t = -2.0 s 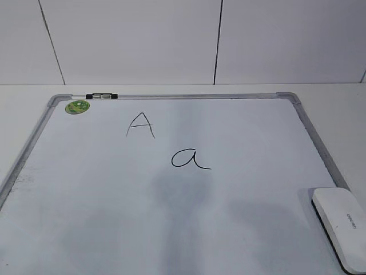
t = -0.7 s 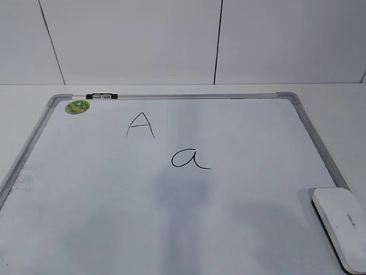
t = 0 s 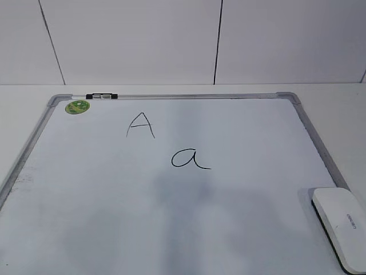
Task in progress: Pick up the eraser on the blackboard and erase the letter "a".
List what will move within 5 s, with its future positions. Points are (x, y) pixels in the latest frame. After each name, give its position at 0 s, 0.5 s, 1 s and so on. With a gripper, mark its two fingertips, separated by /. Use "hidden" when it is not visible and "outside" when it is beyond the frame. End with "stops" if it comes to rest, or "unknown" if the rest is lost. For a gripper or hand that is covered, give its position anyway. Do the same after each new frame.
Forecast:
robot's right gripper: outside outside outside outside outside outside outside (363, 230)/outside (342, 235)/outside (345, 229)/outside (344, 227)/outside

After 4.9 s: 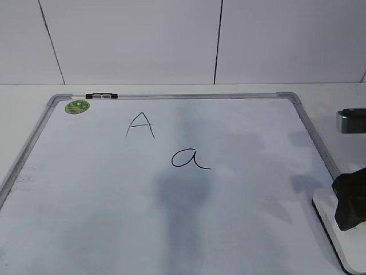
white board eraser: (345, 229) (345, 229) (345, 229) (345, 229) (345, 229) (345, 229) (345, 229) (345, 229) (345, 229) (343, 222) (345, 215)
robot's right gripper: (345, 229)/outside (342, 230)/outside (332, 230)/outside (325, 230)/(365, 223) (328, 234)/outside (327, 230)/outside (327, 232)/outside (329, 232)/(363, 226) (329, 231)/(363, 225) (329, 229)/(362, 223) (326, 214)/(360, 208)

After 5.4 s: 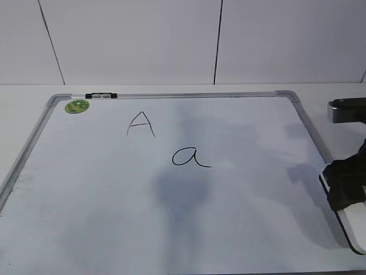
white board eraser: (353, 211) (365, 204) (365, 208) (365, 210) (365, 210) (365, 210) (365, 208) (365, 207) (365, 204) (365, 201) (365, 199)
robot's left gripper: outside outside outside outside outside outside outside (5, 131)/(24, 131) (17, 156)/(37, 156) (14, 155)/(35, 152) (19, 157)/(36, 155)
robot's right gripper: (338, 208)/outside (365, 208)/outside outside outside outside outside outside (365, 212)/outside (364, 208)/outside (363, 208)/outside (361, 205)/outside

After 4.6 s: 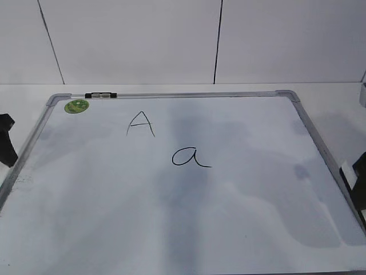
white board eraser: (365, 201) (365, 199) (365, 199) (365, 199) (365, 198) (354, 192) (311, 177) (262, 165) (221, 157) (194, 154) (172, 165)
robot's left gripper: (15, 157)/(35, 154) (20, 157)/(36, 154) (24, 161)/(37, 159) (31, 167)/(38, 166) (32, 166)/(36, 166) stops
robot's right gripper: (363, 207)/outside (361, 205)/outside (360, 205)/outside (360, 204)/outside (359, 204)/outside (359, 203)/outside (279, 175)/(309, 164) (231, 155)/(257, 145) (202, 156)/(226, 146) (177, 154)/(200, 143) (151, 170)/(174, 154)

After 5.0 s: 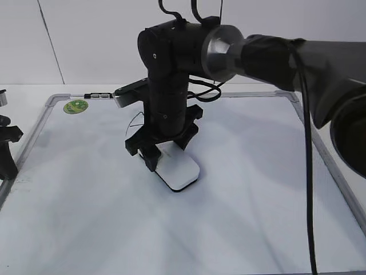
white board eraser: (170, 166) (201, 154) (232, 142) (182, 166) (193, 148) (241, 118) (289, 137) (319, 157) (320, 156) (318, 153) (315, 152)
robot's right gripper: (152, 169)/(175, 154) (180, 155)/(203, 143) (214, 141)/(237, 132) (164, 168)/(187, 153) (175, 150)/(198, 135) (222, 108)/(246, 97) (286, 131)/(314, 124) (299, 160)/(329, 155) (301, 155)/(330, 150) (299, 151)/(327, 146) (296, 149)/(325, 145)

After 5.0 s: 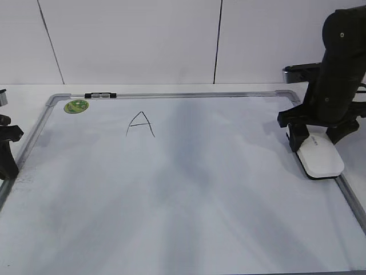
robot's left gripper: (31, 167)/(35, 166) (31, 167)/(36, 166) (28, 158)/(40, 156) (13, 129)/(31, 127) outside/(5, 79) outside outside outside outside outside outside
robot's right gripper: (296, 149)/(325, 145) (294, 150)/(325, 145) (305, 140)/(337, 133) (311, 132)/(344, 124) (334, 87)/outside outside outside outside outside outside outside

